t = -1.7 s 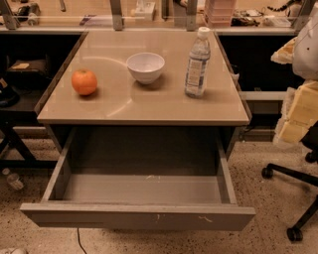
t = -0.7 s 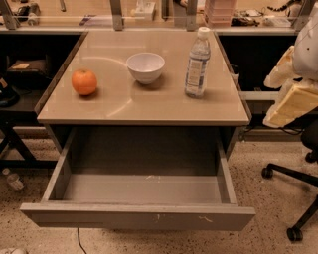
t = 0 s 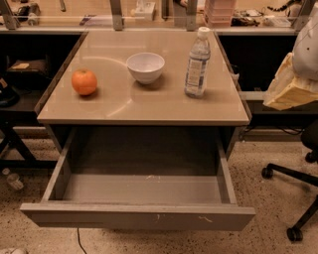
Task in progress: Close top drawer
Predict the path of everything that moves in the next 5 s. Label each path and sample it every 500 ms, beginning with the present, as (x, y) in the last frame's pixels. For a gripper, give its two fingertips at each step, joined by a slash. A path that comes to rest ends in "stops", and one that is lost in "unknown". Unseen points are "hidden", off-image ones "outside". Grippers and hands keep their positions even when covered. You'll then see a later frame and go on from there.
robot gripper with yellow fingers: (265, 104)/(266, 98) (275, 135)/(274, 127) (274, 167)/(272, 159) (267, 201)/(265, 193) (252, 223)/(250, 216) (233, 240)/(232, 233) (217, 242)/(216, 235) (205, 238)/(204, 230) (202, 241)/(202, 227) (202, 245)/(202, 223) (201, 250)/(203, 218)

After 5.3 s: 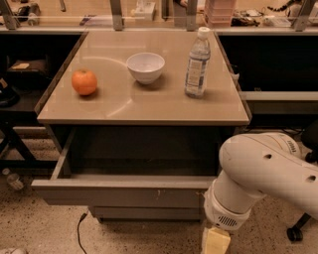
grey top drawer: (143, 160) (143, 160) (143, 160) (143, 160) (143, 160) (143, 160) (143, 160) (143, 160) (143, 160) (143, 156) (144, 145)
robot gripper with yellow fingers: (209, 252)/(206, 195) (207, 252)/(205, 200) (201, 252)/(203, 212) (200, 238)/(201, 223) (199, 226)/(199, 218) (197, 219)/(197, 212) (196, 214)/(197, 206) (195, 211)/(196, 204) (194, 209)/(195, 201) (194, 216)/(196, 195) (194, 239)/(198, 175)

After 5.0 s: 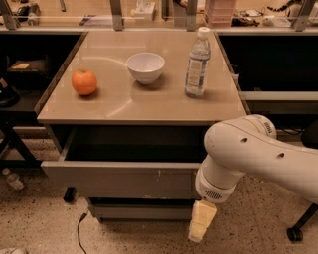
grey top drawer: (144, 145) (144, 141) (145, 139) (145, 139) (145, 139) (145, 139) (145, 139) (145, 138) (145, 137) (145, 135) (145, 133)
robot gripper with yellow fingers: (194, 239)/(198, 175) (193, 234)/(198, 177) (193, 224)/(197, 185) (194, 213)/(196, 197) (193, 205)/(194, 198) (195, 194)/(196, 187) (196, 181)/(196, 175) (196, 175)/(196, 169) (196, 174)/(196, 167) (197, 178)/(198, 164) (200, 190)/(203, 159)

